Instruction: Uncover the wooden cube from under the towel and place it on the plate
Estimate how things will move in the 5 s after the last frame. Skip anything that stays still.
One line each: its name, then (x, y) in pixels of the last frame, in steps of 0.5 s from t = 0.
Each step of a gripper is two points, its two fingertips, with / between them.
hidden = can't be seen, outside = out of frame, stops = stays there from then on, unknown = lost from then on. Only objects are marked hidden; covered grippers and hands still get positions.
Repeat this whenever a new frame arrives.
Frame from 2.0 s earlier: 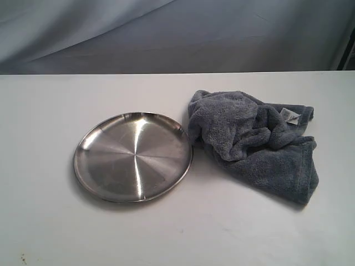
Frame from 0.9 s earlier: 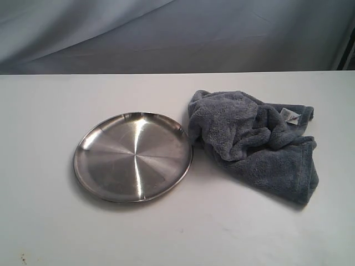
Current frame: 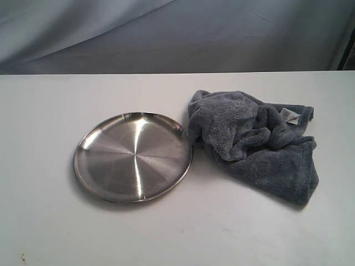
robot's right gripper: outside outside outside (315, 49)/(315, 49) (291, 40)/(291, 40) (276, 77)/(276, 77) (263, 75)/(263, 75) (233, 123)/(233, 123) (219, 101)/(219, 101) (249, 76)/(249, 76) (265, 108)/(265, 108)

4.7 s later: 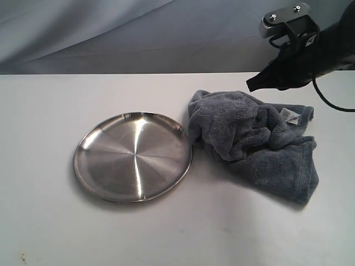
grey towel: (255, 144) (255, 144) (255, 144) (255, 144) (255, 144) (255, 144) (255, 144) (254, 144) (255, 146) (256, 158) (258, 160)
robot's right gripper: (264, 82)/(264, 82) (238, 125)/(238, 125) (199, 130)/(199, 130) (211, 103)/(211, 103) (227, 102)/(227, 102) (209, 125)/(237, 97) (208, 127)/(237, 98) (215, 125)/(231, 109) (219, 121)/(222, 118) (227, 119)/(229, 115) (248, 99)/(251, 94)

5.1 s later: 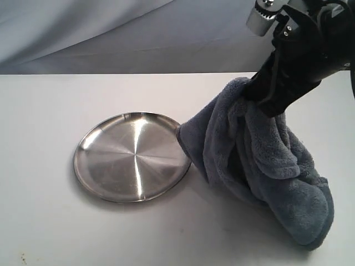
grey towel: (258, 160) (239, 126) (243, 104) (255, 83) (267, 61) (260, 53) (281, 64) (272, 100) (268, 121) (269, 126) (269, 127)
robot's right gripper: (245, 96)/(248, 91) (249, 53)/(253, 47) (260, 23)/(265, 17) outside outside outside outside (262, 67)/(267, 65) (252, 111)/(256, 109) (244, 118)/(263, 109) (236, 111)/(273, 92)

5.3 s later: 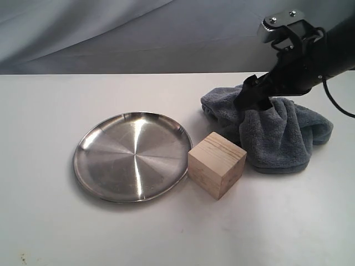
robot's right gripper: (237, 106)/(274, 87) (257, 112)/(259, 110) (200, 133)/(200, 133) (209, 132)/(209, 132) (206, 138)/(215, 128) (202, 163)/(233, 122) (196, 171)/(224, 133) (199, 167)/(228, 130) (203, 186)/(230, 150) (205, 185)/(228, 156) (209, 182)/(232, 153)

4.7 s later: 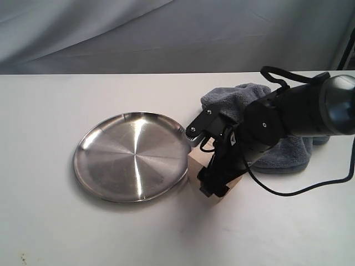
wooden cube: (216, 169) (217, 156) (180, 142) (142, 127) (124, 125) (136, 129) (141, 133) (141, 139) (138, 140) stops
robot's right gripper: (206, 187)/(229, 158) (205, 172)/(231, 144) (171, 161)/(196, 129) (133, 146)/(160, 117) (111, 141)/(138, 116) (128, 142)/(155, 121) (132, 156)/(157, 133) (130, 154)/(154, 131) (122, 156)/(150, 127) (115, 148)/(145, 115) (152, 105)/(181, 75)

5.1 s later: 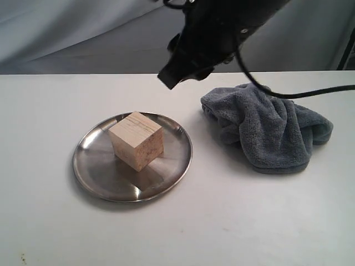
robot's right gripper: (172, 80)/(191, 61) (263, 68)/(263, 68) (347, 180)/(347, 180) outside (341, 189)/(341, 189) (340, 220)/(340, 220) (341, 233)/(341, 233) outside outside outside outside

